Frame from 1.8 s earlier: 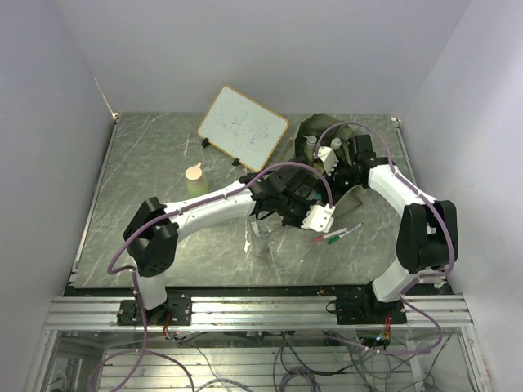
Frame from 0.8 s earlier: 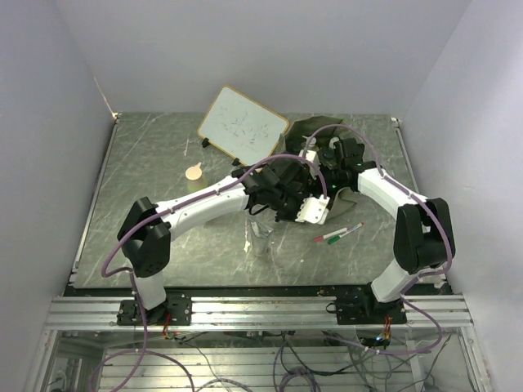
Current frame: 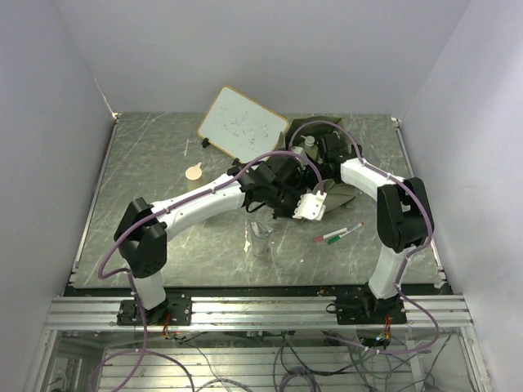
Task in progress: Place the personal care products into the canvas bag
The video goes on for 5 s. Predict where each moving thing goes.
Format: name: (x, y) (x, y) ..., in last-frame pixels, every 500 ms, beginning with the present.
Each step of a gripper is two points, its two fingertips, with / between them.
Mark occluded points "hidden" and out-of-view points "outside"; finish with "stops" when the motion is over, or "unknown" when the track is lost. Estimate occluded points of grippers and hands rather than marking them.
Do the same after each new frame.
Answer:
left gripper: (291, 216)/(299, 202) (293, 202)/(298, 189) (294, 198)/(298, 185) (292, 194)/(296, 180) (292, 192)/(296, 178) (299, 181)/(299, 167) (288, 167)/(293, 150) (275, 153)/(286, 133) (219, 167)/(232, 135) (200, 178)/(211, 147) (200, 178)/(210, 149)
right gripper: (302, 176)/(299, 164) (299, 173)/(297, 162) (302, 174)/(300, 162) (318, 167)/(312, 156) (323, 164)/(317, 153) (334, 155)/(328, 143) (333, 153)/(322, 138) (330, 152)/(316, 134) (328, 154)/(311, 134) (328, 156)/(310, 137) (329, 157)/(311, 139)

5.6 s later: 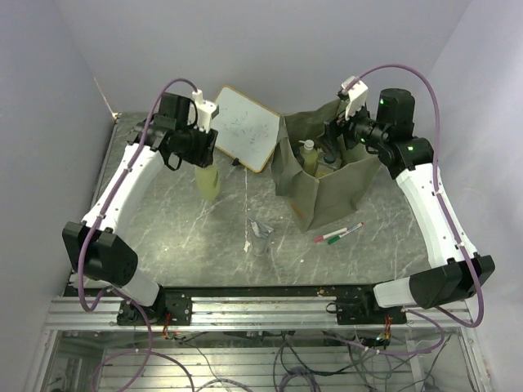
pale green pump bottle: (207, 175) (218, 129) (271, 119) (315, 127) (325, 148) (310, 163) hidden hidden hidden hidden hidden
left gripper: (204, 165)/(213, 137) (214, 121)/(227, 102) (271, 113)/(287, 93) (317, 121)/(335, 99) (340, 122)/(359, 96) (343, 122)/(363, 95) (328, 144)/(345, 123) (296, 165)/(309, 145) (263, 186)/(274, 167) (257, 213)/(268, 200) (257, 237)/(269, 229)
right gripper: (336, 155)/(321, 137) (342, 152)/(331, 129) (353, 157)/(345, 135) (364, 168)/(358, 146) (369, 176)/(364, 153) (371, 177)/(365, 156) (365, 173)/(357, 154) (354, 168)/(344, 150) (344, 162)/(331, 147) stops

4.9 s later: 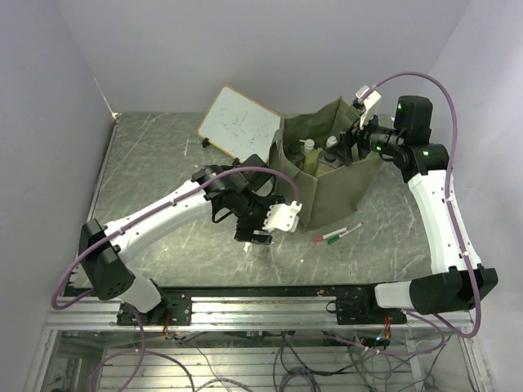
silver squeeze tube: (260, 236) (262, 221) (270, 195) (291, 146) (314, 105) (339, 124) (353, 153) hidden hidden hidden hidden
left gripper: (257, 239)/(269, 231) (258, 223)/(267, 215) (260, 190)/(267, 182) (282, 139)/(288, 131) (308, 96)/(313, 89) (334, 114)/(340, 107) (349, 156)/(355, 149) (348, 165)/(357, 156) (337, 167)/(350, 155) (291, 144)/(307, 121) (234, 128)/(249, 96)
right gripper: (346, 165)/(333, 148) (351, 167)/(339, 149) (367, 158)/(355, 141) (381, 161)/(374, 141) (392, 165)/(390, 144) (393, 173)/(393, 150) (393, 178)/(395, 153) (393, 181)/(394, 156) (393, 181)/(396, 155) (399, 168)/(405, 137) (403, 157)/(413, 123)

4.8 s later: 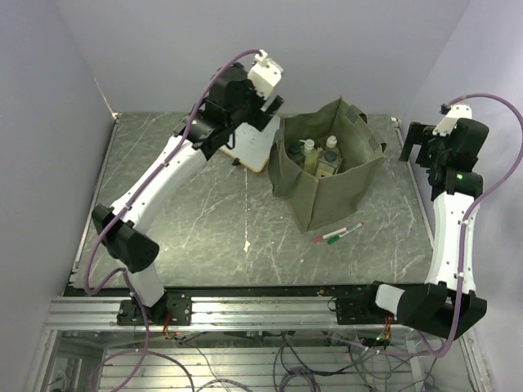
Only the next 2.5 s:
left gripper: (261, 129)/(281, 100) (189, 127)/(196, 90) (159, 135)/(158, 95) (161, 152)/(159, 114) (163, 169)/(161, 133) (157, 173)/(154, 137)
right gripper: (403, 160)/(411, 127) (404, 152)/(418, 117) (404, 155)/(411, 118) (403, 171)/(410, 135) (401, 187)/(409, 153) (403, 186)/(411, 152)

